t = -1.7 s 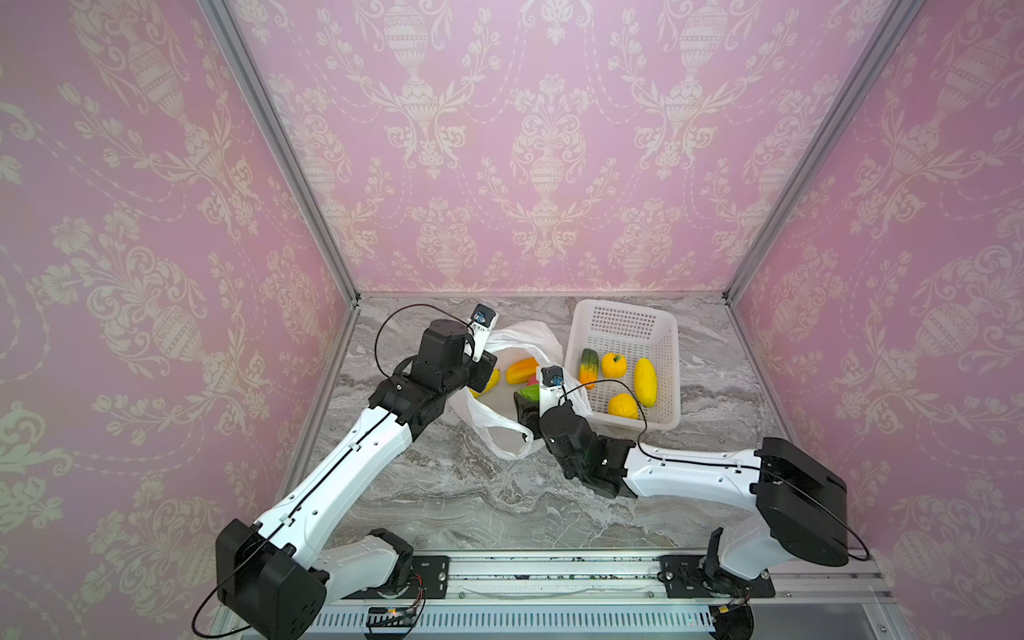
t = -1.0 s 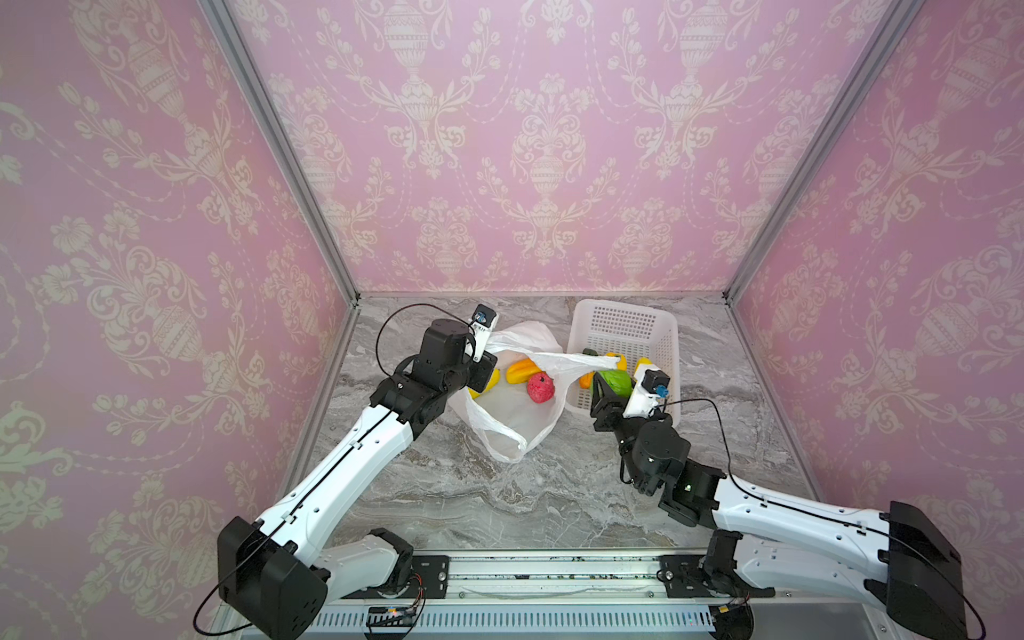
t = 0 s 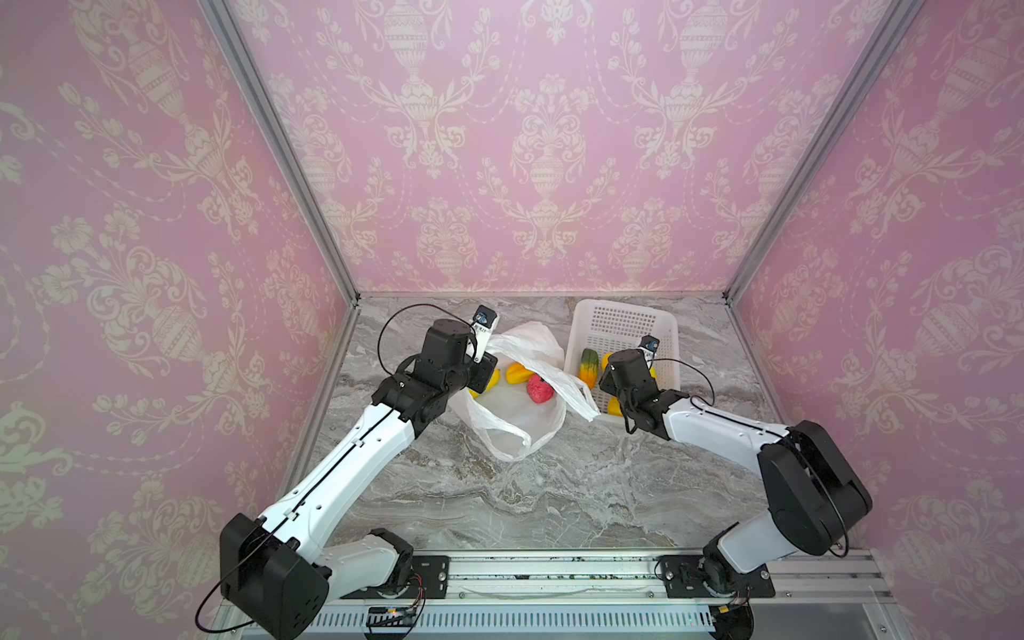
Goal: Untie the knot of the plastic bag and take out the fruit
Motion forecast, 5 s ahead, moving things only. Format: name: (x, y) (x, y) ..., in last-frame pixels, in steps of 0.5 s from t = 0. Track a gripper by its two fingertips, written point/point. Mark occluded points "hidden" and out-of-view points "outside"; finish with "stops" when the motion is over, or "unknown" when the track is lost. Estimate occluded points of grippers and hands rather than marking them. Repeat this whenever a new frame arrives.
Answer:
robot's right gripper: (609, 366)/(628, 375) (590, 367)/(614, 378) (595, 367)/(625, 381) (608, 370)/(631, 374) (559, 411)/(574, 397) (507, 407)/(522, 395) (488, 398)/(511, 385) (502, 382)/(531, 374) (525, 376)/(555, 373) (528, 379)/(551, 378) (513, 383)/(537, 379)

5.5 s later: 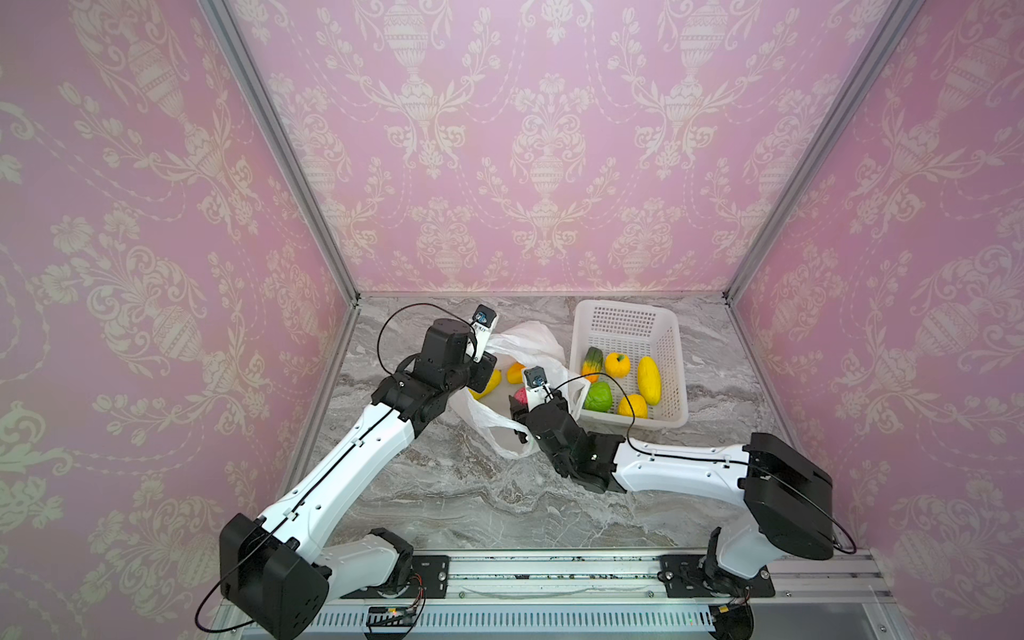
round red fruit: (526, 398) (579, 398) hidden hidden hidden hidden hidden (629, 379) stops
robot's right gripper: (511, 397)/(537, 388) (562, 392)/(588, 388) (638, 374)/(659, 386) (610, 349)/(632, 358) (614, 341)/(634, 349) (618, 347)/(645, 360) (617, 354)/(649, 370) (625, 360)/(659, 376) (597, 374)/(625, 371) (563, 399)/(581, 387) (487, 420)/(502, 407)

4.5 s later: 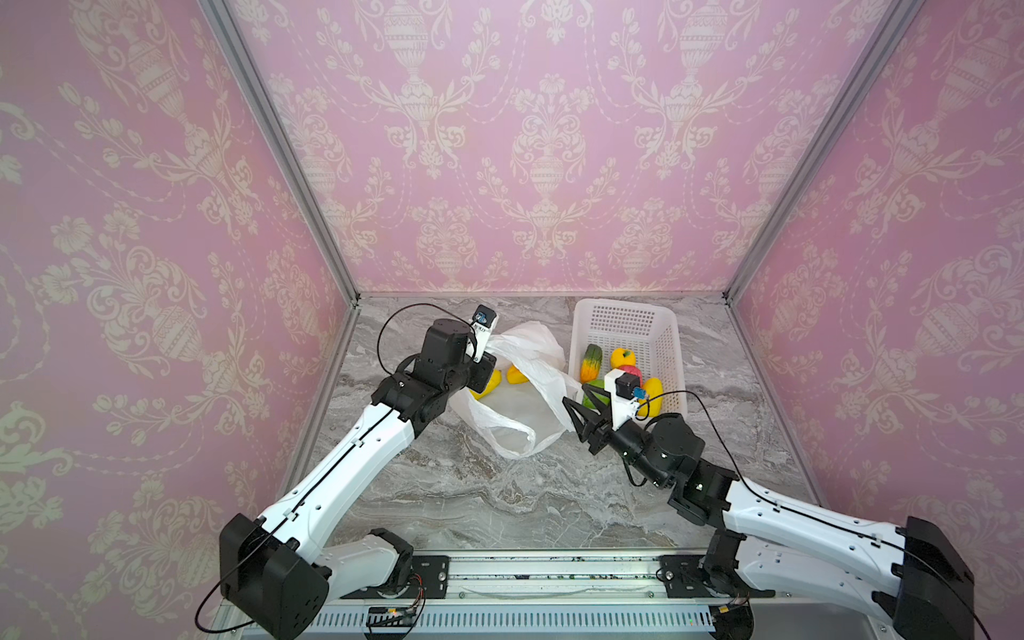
long yellow mango: (486, 382) (484, 381) (483, 381) (482, 381) hidden hidden hidden hidden (507, 379) (514, 384) (518, 392)
oblong orange fruit: (526, 371) (524, 372) (523, 373) hidden (522, 373) (516, 371) hidden hidden (532, 377) (539, 386) (542, 386)
robot's right gripper: (563, 399)/(581, 387) (487, 420)/(502, 407) (462, 427)/(482, 411) (490, 389)/(514, 382) (476, 377)/(502, 386) (460, 369)/(487, 386) (462, 374)/(480, 386) (485, 383)/(496, 388) (501, 377)/(511, 378) (512, 375)/(524, 374) (517, 384)/(527, 382)

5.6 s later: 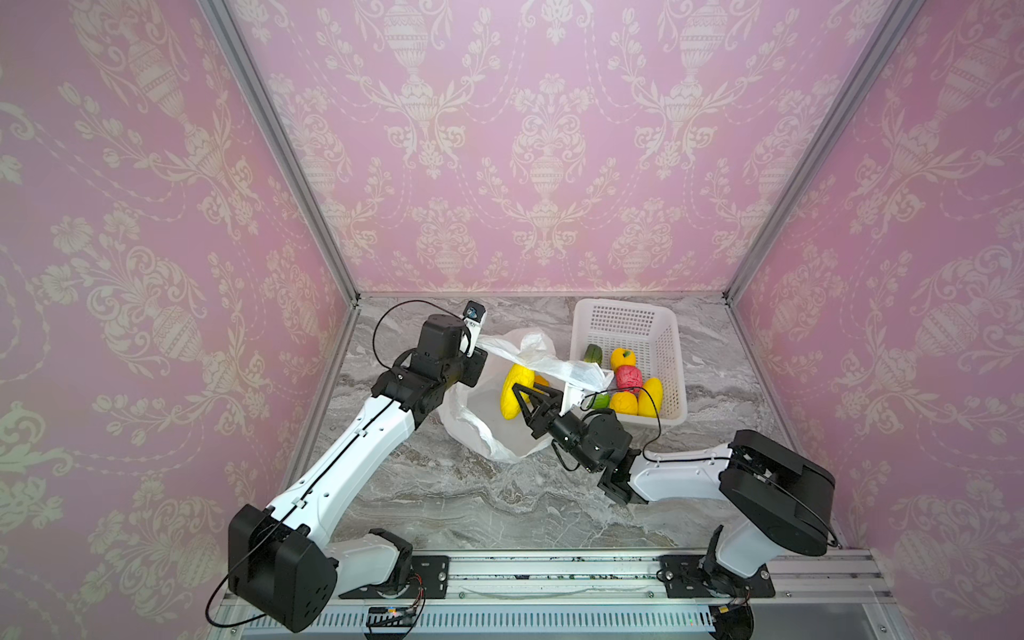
long yellow mango: (517, 392) (490, 408) (472, 427) (467, 430) (546, 405) (631, 371) (629, 360) (614, 357) (606, 357) stops
oblong orange fruit: (542, 387) (532, 399) (514, 397) stops
robot's right gripper: (515, 386)/(522, 383) (482, 410)/(489, 404) (469, 429)/(477, 425) (464, 432)/(473, 423) (541, 406)/(551, 398) (646, 362)/(657, 364) (619, 346)/(629, 348) (600, 344)/(609, 346) (591, 350)/(614, 355) (602, 346)/(635, 354) (546, 389)/(570, 376)

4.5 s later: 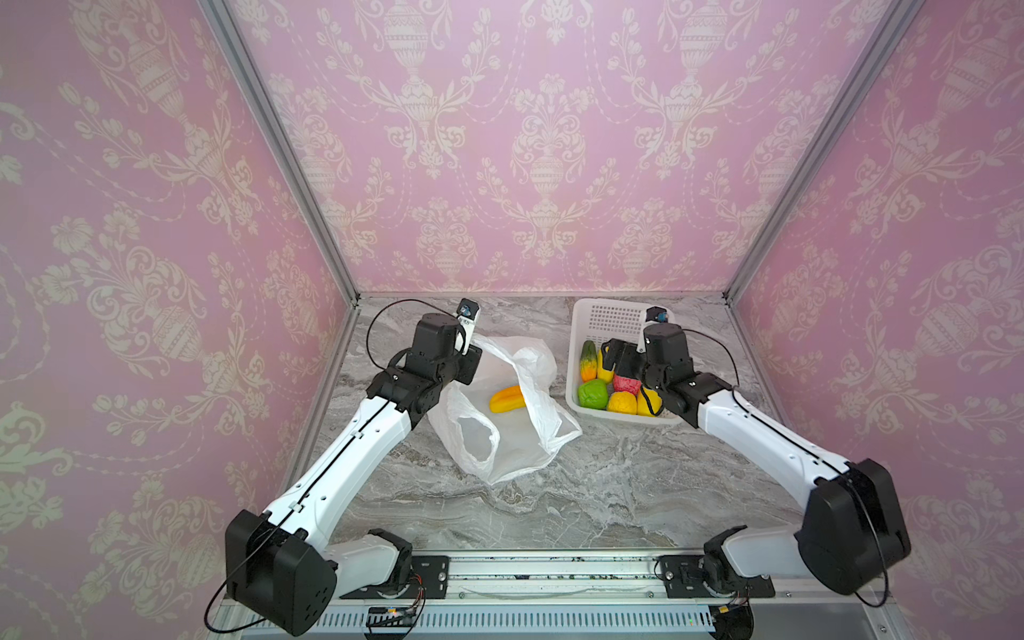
white plastic bag: (501, 408) (501, 408) (496, 405) (496, 406) (497, 408) (496, 409) (496, 410) (496, 409) (497, 404) (501, 393) (506, 382)
robot's left gripper: (466, 344)/(467, 345) (466, 345)/(467, 345) (466, 345)/(467, 345) (466, 345)/(468, 345) (467, 345)/(468, 345) (467, 345)/(468, 345) (468, 345)/(469, 345) (468, 345)/(469, 345) (473, 344)/(474, 344) (478, 346)/(479, 346) (507, 351)/(508, 351)
robot's right gripper: (602, 346)/(635, 354) (546, 389)/(570, 376) (473, 428)/(493, 415) (470, 431)/(498, 410) (459, 447)/(488, 426) (504, 436)/(525, 416) (507, 500)/(514, 488) (517, 456)/(528, 449) (489, 418)/(527, 416) (488, 386)/(524, 394) (490, 373)/(524, 384)

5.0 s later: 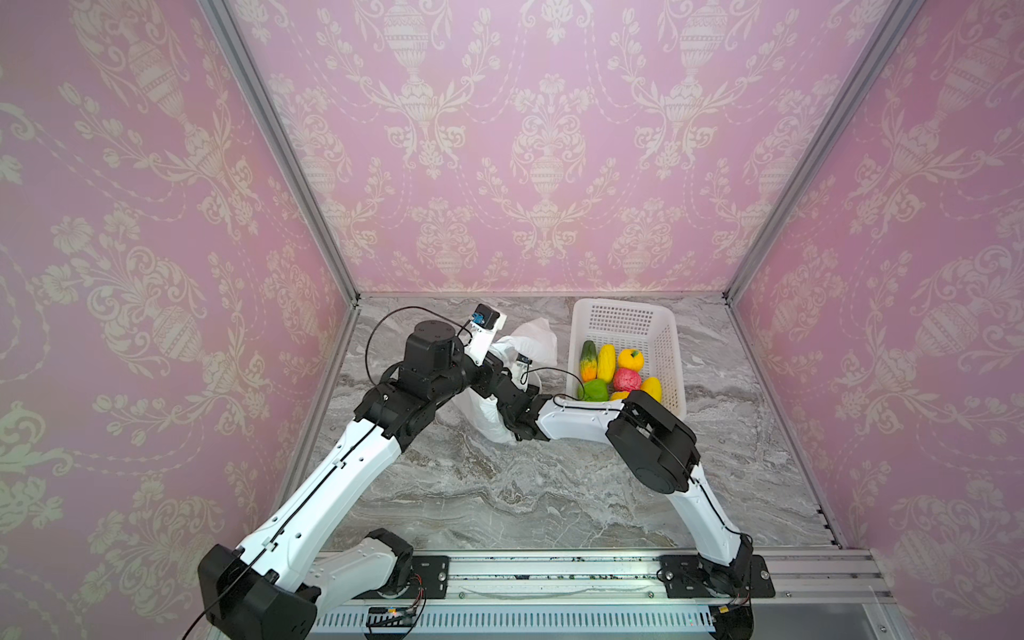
oblong orange fruit: hidden hidden hidden (541, 379) (531, 409) (512, 415) (502, 416) (496, 421) (494, 418) hidden hidden
robot's left gripper: (507, 351)/(508, 351) (504, 347)/(505, 348) (482, 347)/(483, 347) (474, 348)/(475, 348) stops
robot's right gripper: (488, 374)/(522, 385) (516, 371)/(531, 379) (514, 380)/(526, 383) (526, 387)/(537, 389) (520, 421)/(534, 420) (517, 415)/(547, 414) (495, 412)/(533, 407) (487, 436)/(524, 423) (487, 425)/(507, 418) (481, 410)/(508, 403) (485, 412)/(503, 407)

